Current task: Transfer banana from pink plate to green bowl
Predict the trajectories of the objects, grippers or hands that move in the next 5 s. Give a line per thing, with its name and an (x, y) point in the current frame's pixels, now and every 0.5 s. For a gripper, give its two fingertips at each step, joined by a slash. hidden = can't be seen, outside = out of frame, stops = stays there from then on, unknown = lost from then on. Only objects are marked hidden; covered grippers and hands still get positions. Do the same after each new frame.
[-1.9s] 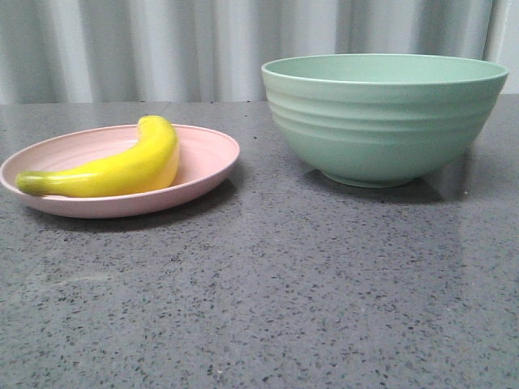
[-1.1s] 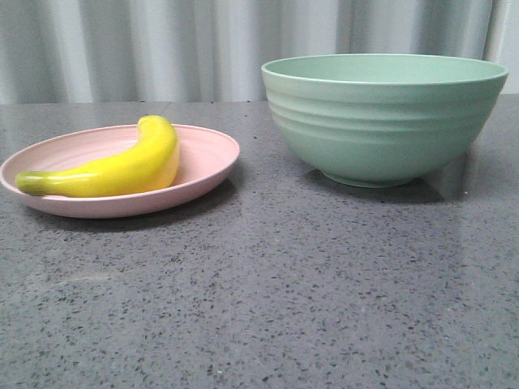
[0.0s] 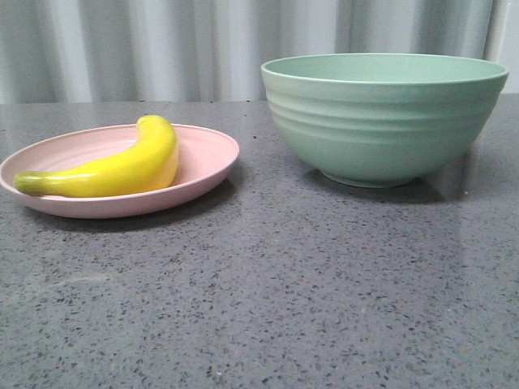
yellow banana: (120, 166) (120, 166) (120, 166) (120, 166) (120, 166) (120, 166) (120, 166) (120, 166) (119, 166) (106, 166) (110, 121)
left black gripper: outside outside outside outside outside outside (57, 90)/(114, 74) (71, 128)/(129, 118) (84, 168)/(146, 171) (90, 169)/(146, 181) (97, 120)/(154, 132)

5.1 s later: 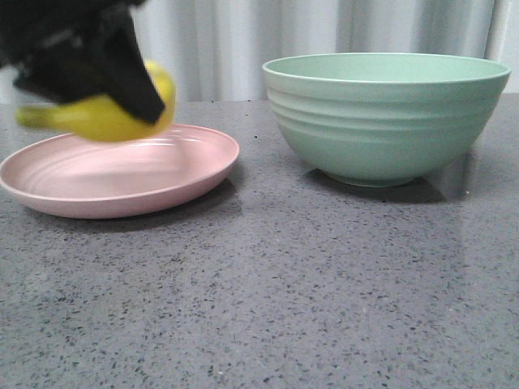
yellow banana: (112, 110) (110, 31) (144, 9) (200, 23) (230, 51) (240, 88) (251, 126) (295, 89) (339, 53) (373, 53) (399, 77)
left black gripper: (98, 108)/(156, 120) outside outside (203, 47)/(214, 59) (207, 55)/(220, 62) (214, 68)/(231, 68) (221, 81)/(242, 73) outside outside outside outside

